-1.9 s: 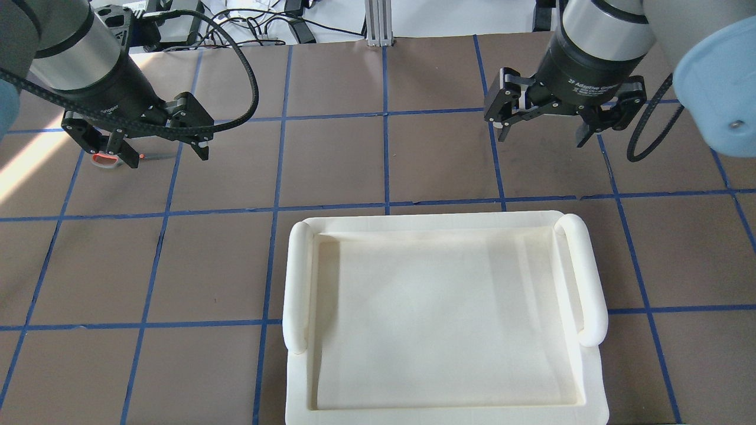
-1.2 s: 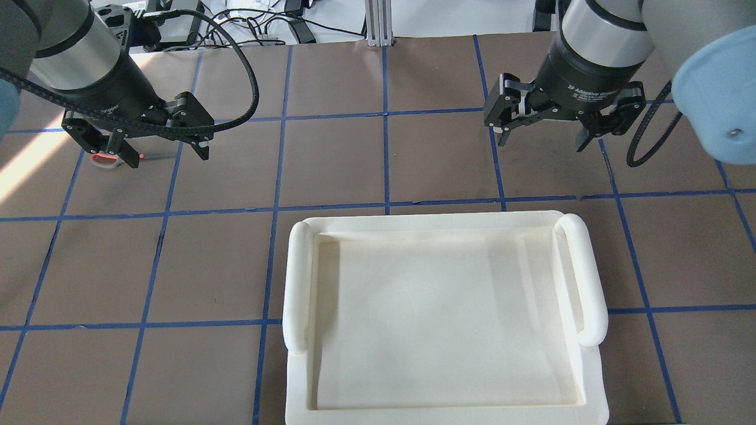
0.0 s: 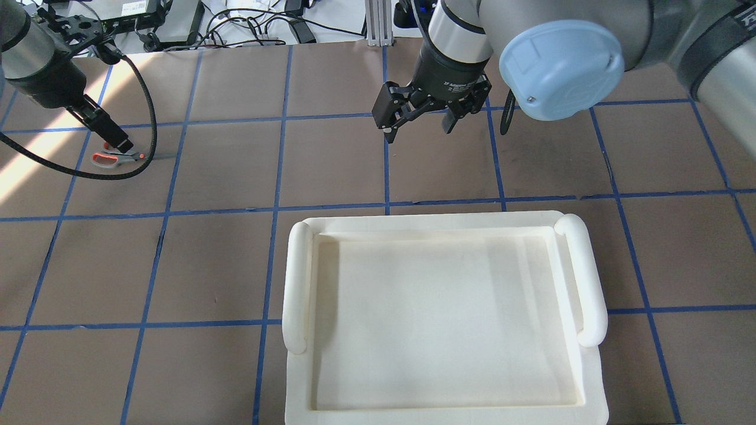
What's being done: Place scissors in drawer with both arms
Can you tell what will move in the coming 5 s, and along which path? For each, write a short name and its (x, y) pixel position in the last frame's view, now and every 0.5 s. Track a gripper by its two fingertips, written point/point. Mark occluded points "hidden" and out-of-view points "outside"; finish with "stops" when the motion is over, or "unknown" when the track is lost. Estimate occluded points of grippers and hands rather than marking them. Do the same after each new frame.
robot's left gripper: (97, 121)/(129, 148) (106, 132)/(129, 162) (106, 124)/(117, 159) (110, 122)/(111, 158) (120, 136)/(117, 168) (127, 139)/(122, 170) (134, 144)/(128, 174) (136, 147)/(130, 175) (136, 151)/(131, 171) (133, 154)/(130, 166) (129, 147)/(126, 158)
robot's right gripper: (392, 138)/(445, 129) (392, 169)/(416, 130) (407, 189)/(413, 147) (422, 189)/(414, 152) (430, 201)/(417, 170) (426, 221)/(417, 191) (429, 227)/(420, 198) (429, 231)/(421, 204) (428, 237)/(420, 211) (427, 230)/(422, 217) (426, 213)/(420, 200)

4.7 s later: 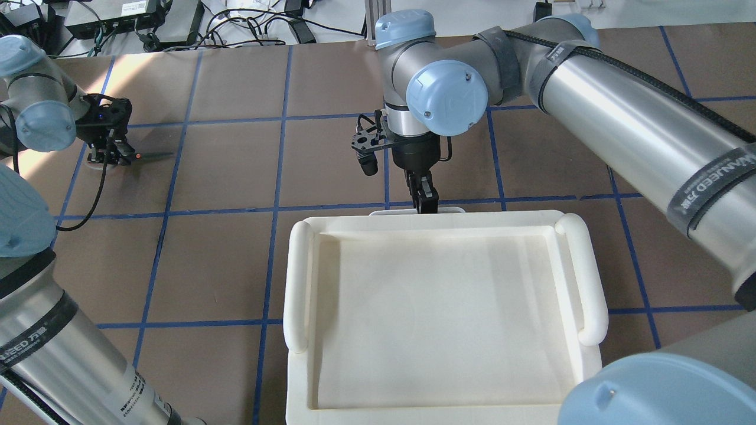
orange-handled scissors: (126, 153) (125, 147) (124, 140) (127, 128) (136, 118) (164, 115) (188, 117) (234, 126) (291, 137) (354, 169) (375, 188)
wooden drawer with white handle: (422, 262) (421, 248) (421, 233) (421, 218) (421, 209) stops
robot's left gripper: (132, 153)/(129, 163) (128, 145)/(125, 156) (128, 136)/(125, 147) (133, 124)/(128, 136) (143, 114)/(139, 127) (172, 109)/(168, 122) (196, 111)/(192, 124) (234, 117)/(232, 130) (299, 133)/(299, 147) (361, 165)/(363, 180) (390, 193)/(393, 207)
robot's right gripper: (426, 225)/(421, 212) (424, 206)/(419, 193) (428, 187)/(423, 175) (430, 169)/(424, 157) (430, 155)/(425, 144) (427, 152)/(422, 141) (427, 144)/(421, 132) (438, 125)/(434, 108) (477, 126)/(484, 83) (514, 142)/(548, 100) (514, 142)/(575, 116)

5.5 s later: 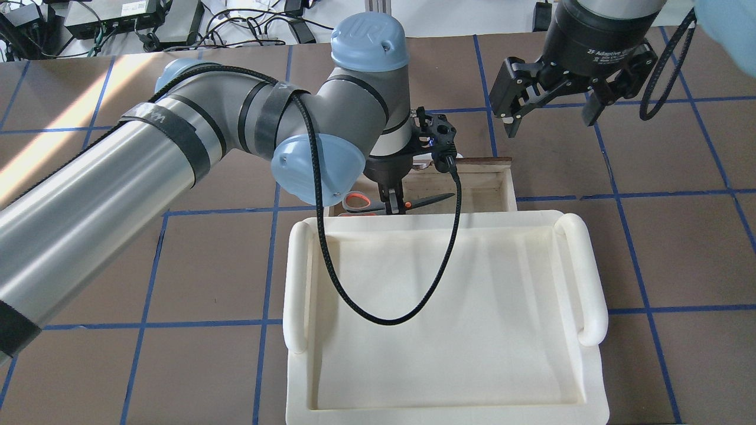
robot's left gripper: (392, 204)/(395, 218) (391, 198)/(396, 223) (382, 171)/(392, 214) (338, 128)/(357, 170) (278, 104)/(320, 133) (212, 112)/(268, 119) (194, 125)/(254, 117) (165, 138)/(226, 132) (163, 147)/(224, 142) stops

